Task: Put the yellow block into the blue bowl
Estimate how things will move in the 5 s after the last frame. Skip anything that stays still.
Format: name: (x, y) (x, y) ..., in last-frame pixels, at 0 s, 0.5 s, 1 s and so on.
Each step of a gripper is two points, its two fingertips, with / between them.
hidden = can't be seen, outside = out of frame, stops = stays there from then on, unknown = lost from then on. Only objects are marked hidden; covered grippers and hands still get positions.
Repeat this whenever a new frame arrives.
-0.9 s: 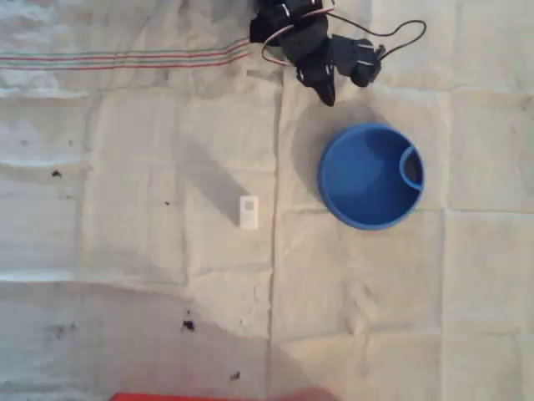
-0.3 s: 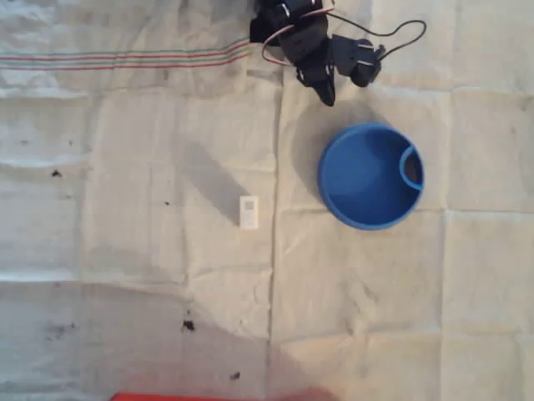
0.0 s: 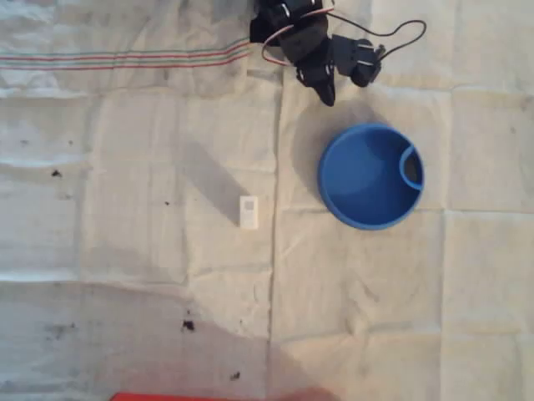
gripper: (330, 104)/(330, 104) (330, 104)/(330, 104) (331, 104)/(331, 104) (341, 106)/(341, 106) (329, 132)/(329, 132) (284, 149)/(284, 149) (256, 153)/(271, 158) (253, 163)/(292, 175) (245, 178)/(283, 191) (236, 190)/(273, 200) (235, 195)/(272, 206)

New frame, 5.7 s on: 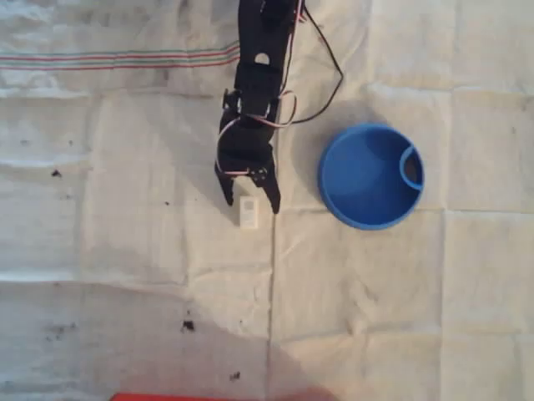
pale yellow block: (249, 212) (240, 212) (236, 223) (282, 218) (332, 206) (352, 190) (358, 185) (366, 192) (372, 196) stops
gripper: (233, 207)/(270, 218) (232, 213)/(252, 219) (231, 222)/(239, 224) (282, 241)/(291, 242) (329, 205)/(338, 206) (351, 181)/(360, 181) (353, 177)/(362, 178) (352, 177)/(384, 182) (355, 168)/(383, 171) (351, 129)/(351, 129) (337, 94)/(337, 94)

